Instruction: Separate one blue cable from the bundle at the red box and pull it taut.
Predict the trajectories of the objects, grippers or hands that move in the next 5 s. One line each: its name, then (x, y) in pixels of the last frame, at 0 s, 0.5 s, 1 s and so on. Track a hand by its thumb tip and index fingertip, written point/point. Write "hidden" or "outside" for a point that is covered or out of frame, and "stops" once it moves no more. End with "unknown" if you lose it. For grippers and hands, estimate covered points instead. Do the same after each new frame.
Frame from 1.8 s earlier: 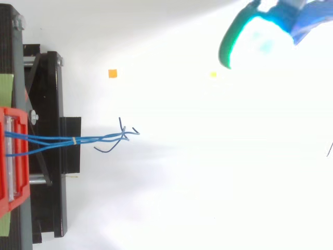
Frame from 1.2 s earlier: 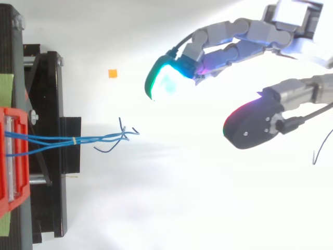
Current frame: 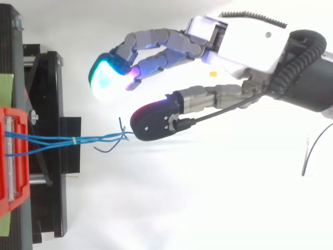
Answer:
blue cable: (72, 137) (72, 138) (73, 138) (73, 138) (76, 138) (75, 136) (73, 134) (73, 133) (75, 141) (77, 149) (79, 156)
blue cable: (70, 142) (70, 142) (71, 142) (71, 142) (74, 142) (73, 140) (72, 138) (72, 138) (73, 145) (75, 154) (77, 161)
blue cable: (73, 144) (73, 144) (73, 144) (74, 144) (76, 144) (75, 142) (73, 140) (73, 140) (75, 147) (77, 156) (79, 163)
robot hand with glowing fingertips: (128, 125)/(100, 101) (102, 179)/(79, 156) (97, 181)/(75, 160) (91, 182)/(71, 165) (85, 180)/(66, 170) (81, 169)/(66, 166) (79, 157)/(68, 159) (77, 153)/(67, 154) (77, 166)/(63, 161) (81, 181)/(64, 170) (83, 186)/(70, 178)

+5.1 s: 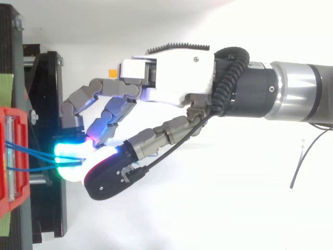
blue cable: (79, 157) (80, 160) (80, 161) (81, 160) (81, 158) (82, 156) (83, 156) stops
blue cable: (80, 164) (81, 169) (81, 170) (82, 169) (82, 167) (83, 165) (83, 165) (84, 165) (84, 166) (85, 167) (85, 169)
robot hand with glowing fingertips: (84, 186)/(72, 180) (92, 193)/(81, 185) (99, 201)/(84, 186) (100, 201)/(86, 185) (98, 196)/(88, 184) (95, 190)/(91, 182) (104, 197)/(92, 182) (112, 205)/(94, 182) (99, 189)/(96, 180) (92, 183)/(98, 179) (94, 187)/(99, 179)

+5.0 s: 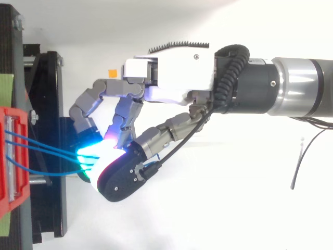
robot hand with glowing fingertips: (94, 187)/(99, 179) (116, 206)/(98, 178) (116, 206)/(95, 179) (107, 197)/(96, 179) (105, 195)/(98, 179) (103, 191)/(98, 179) (93, 180)/(98, 178) (98, 188)/(101, 178) (108, 200)/(102, 178) (116, 204)/(101, 178) (102, 189)/(101, 177)

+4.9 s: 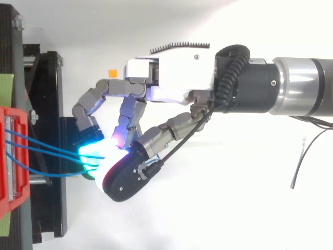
robot hand with glowing fingertips: (99, 186)/(101, 177) (110, 198)/(102, 177) (115, 203)/(101, 177) (97, 185)/(98, 178) (102, 191)/(99, 177) (112, 200)/(101, 177) (108, 196)/(100, 177) (104, 193)/(100, 177) (105, 192)/(100, 178) (107, 194)/(100, 178) (102, 188)/(102, 180)

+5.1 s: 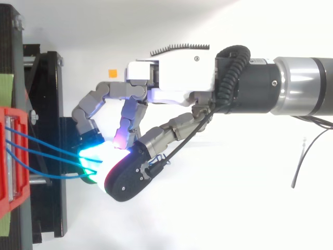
blue cable: (91, 158) (97, 157) (100, 156) (102, 158) (104, 157) (103, 155) (103, 153) (103, 151) (104, 148) (105, 144) (106, 133)
blue cable: (87, 167) (88, 170) (88, 172) (88, 173) (86, 184) (85, 186) stops
blue cable: (87, 173) (88, 178) (88, 181) (88, 181) (87, 183) (83, 190) (80, 196) stops
robot hand with glowing fingertips: (101, 186)/(102, 181) (107, 195)/(106, 179) (120, 207)/(113, 178) (118, 204)/(109, 178) (110, 198)/(107, 178) (108, 196)/(105, 179) (103, 187)/(100, 178) (97, 172)/(99, 175) (101, 167)/(103, 171) (104, 161)/(108, 166) (99, 145)/(104, 153)

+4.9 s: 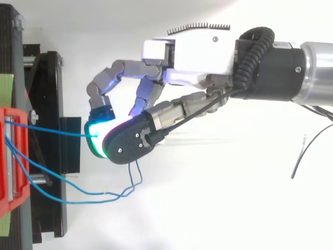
blue cable: (106, 135) (106, 123) (106, 124) (104, 110) (102, 113) (101, 124) (102, 141) (103, 157) (106, 161) (109, 165) (117, 161)
blue cable: (83, 187) (83, 187) (83, 187) (83, 187) (83, 187) (83, 187) (82, 189) (81, 191) (81, 192) (80, 192) (79, 194)
blue cable: (79, 197) (79, 197) (79, 197) (79, 197) (79, 197) (79, 197) (78, 199) (76, 202) (76, 203) (76, 203) (74, 205)
robot hand with glowing fingertips: (100, 149)/(105, 156) (96, 130)/(101, 141) (98, 135)/(103, 144) (90, 111)/(100, 127) (87, 115)/(96, 127) (87, 129)/(97, 140) (93, 147)/(104, 158) (101, 163)/(114, 174) (112, 170)/(124, 178) (123, 177)/(135, 182) (148, 171)/(154, 178)

